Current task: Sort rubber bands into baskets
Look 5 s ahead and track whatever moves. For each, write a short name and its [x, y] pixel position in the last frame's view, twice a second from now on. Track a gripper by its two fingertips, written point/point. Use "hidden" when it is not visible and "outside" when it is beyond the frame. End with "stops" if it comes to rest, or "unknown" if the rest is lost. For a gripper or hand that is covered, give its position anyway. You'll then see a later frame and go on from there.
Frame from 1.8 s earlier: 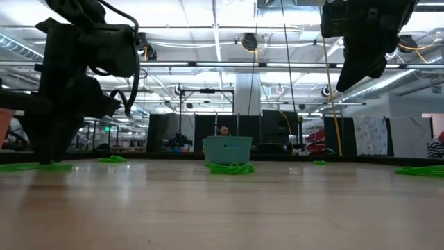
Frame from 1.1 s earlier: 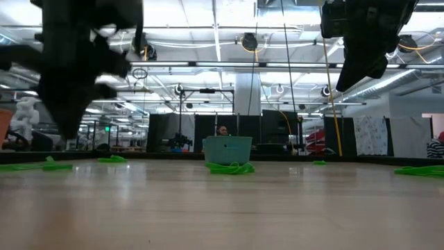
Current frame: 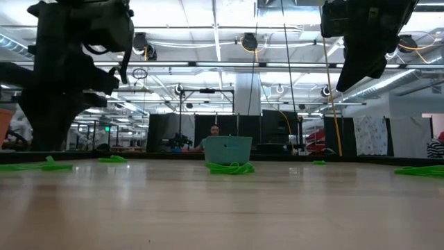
green rubber band: [49, 165] [49, 165] [49, 165] [50, 165] [53, 165] [57, 165] [61, 165] [131, 135] [247, 40] hidden hidden
robot's left gripper: [54, 148]/[47, 148] [57, 164]/[37, 169] [61, 161]/[51, 163] [75, 153]/[75, 153] [73, 154]/[54, 155] [66, 168]/[47, 173] [70, 170]/[69, 171] [122, 130]/[121, 130] [269, 36]/[269, 36] outside outside
robot's right gripper: [339, 91]/[339, 91] [336, 89]/[336, 89] [335, 88]/[335, 88] [334, 87]/[334, 87] [334, 87]/[334, 87] [333, 86]/[333, 86] [333, 86]/[333, 86] [333, 86]/[333, 86] [332, 86]/[332, 86] [363, 90]/[363, 90] [427, 70]/[427, 70]

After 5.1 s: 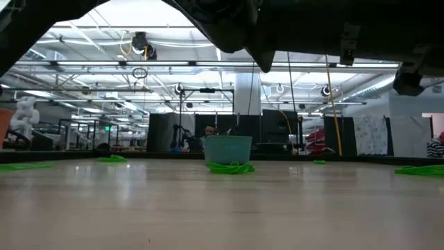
robot's left gripper: outside outside outside outside [408, 58]/[426, 48] [200, 69]/[187, 66] [162, 79]/[157, 68] [159, 95]/[155, 86] [170, 85]/[165, 74] [170, 83]/[163, 71] [170, 82]/[163, 70]
robot's right gripper: [443, 56]/[443, 56] outside outside outside outside [404, 127]/[404, 127] [326, 115]/[326, 115] [389, 139]/[389, 139] [413, 139]/[415, 140] [434, 165]/[439, 168] [438, 168]/[440, 169]

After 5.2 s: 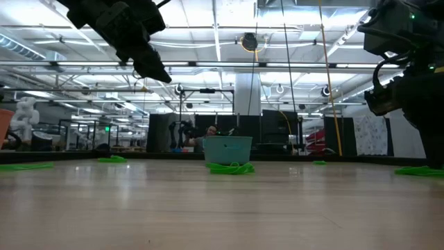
green rubber band: [425, 170] [414, 73] hidden hidden hidden hidden hidden hidden hidden hidden hidden
robot's left gripper: [170, 81]/[162, 69] [169, 79]/[159, 65] [169, 75]/[156, 61] [173, 71]/[160, 57] [163, 79]/[149, 65] [126, 92]/[116, 83] [143, 111]/[133, 101] [200, 120]/[192, 117] [211, 157]/[203, 161] [212, 170]/[209, 172] [212, 173]/[209, 174]
robot's right gripper: [438, 168]/[439, 168] [388, 88]/[388, 88] outside outside outside outside [294, 51]/[294, 57] [264, 62]/[265, 67] [272, 67]/[273, 73] stops

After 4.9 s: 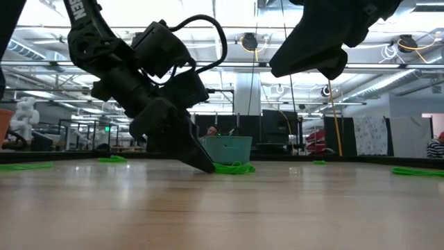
green rubber band: [232, 168] [230, 145] [232, 117] [237, 86] [242, 69] [240, 72] [250, 59] [374, 49] hidden hidden hidden
robot's left gripper: [212, 173]/[209, 174] [210, 160]/[209, 160] [216, 84]/[216, 83] [215, 63]/[215, 63] [219, 48]/[219, 48] [223, 46]/[223, 46] [218, 58]/[217, 57] [206, 99]/[197, 94] [201, 108]/[193, 105] stops
robot's right gripper: [273, 68]/[274, 74] [273, 68]/[274, 74] [272, 66]/[273, 72] [239, 32]/[241, 50] [228, 40]/[229, 64] [229, 50]/[229, 62] [232, 53]/[232, 54] [324, 36]/[324, 36] outside outside outside

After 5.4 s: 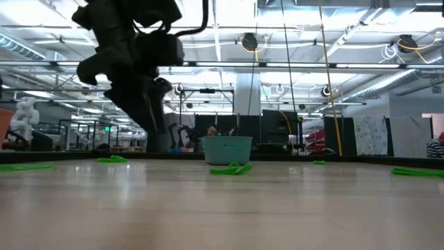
green rubber band: [115, 159] [115, 159] [115, 159] [115, 159] [115, 159] [115, 159] [116, 158] [132, 137] [131, 144] [129, 152] [127, 159]
green rubber band: [112, 160] [112, 160] [112, 160] [112, 160] [112, 160] [112, 160] [113, 160] [134, 142] [130, 148] [126, 155] [122, 162]
robot's left gripper: [164, 133]/[154, 134] [133, 107]/[127, 106] [108, 126]/[105, 127] [113, 146]/[115, 147] [115, 155]/[119, 156] [115, 155]/[118, 156] [115, 161]/[116, 161] [133, 130]/[133, 130] [113, 126]/[113, 126] [126, 133]/[125, 134] [126, 137]/[124, 140]
robot's right gripper: outside outside outside outside outside outside outside outside outside/[443, 11] stops

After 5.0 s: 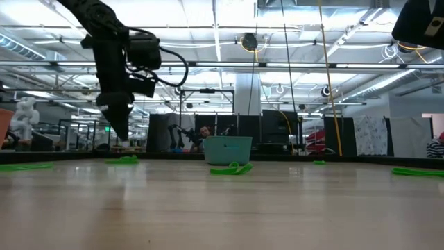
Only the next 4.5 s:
green rubber band: [127, 159] [127, 159] [127, 159] [128, 154] [133, 137] [122, 158] [121, 159] [121, 159] [123, 156] [127, 152]
green rubber band: [122, 162] [122, 162] [122, 162] [124, 157] [130, 142] [122, 162] stops
robot's left gripper: [126, 137]/[124, 140] [126, 154]/[125, 157] [129, 161]/[127, 164] [129, 155]/[129, 155] [133, 129]/[133, 130] [125, 146]/[123, 147] [122, 152]/[120, 154] [126, 159]/[124, 162] [124, 158]/[124, 158] [144, 129]/[144, 129]
robot's right gripper: outside/[443, 11] outside/[443, 11] outside/[443, 11] outside/[443, 11] outside/[436, 13] outside/[427, 15] outside/[427, 15] outside/[439, 13] outside/[438, 13] outside/[381, 20]

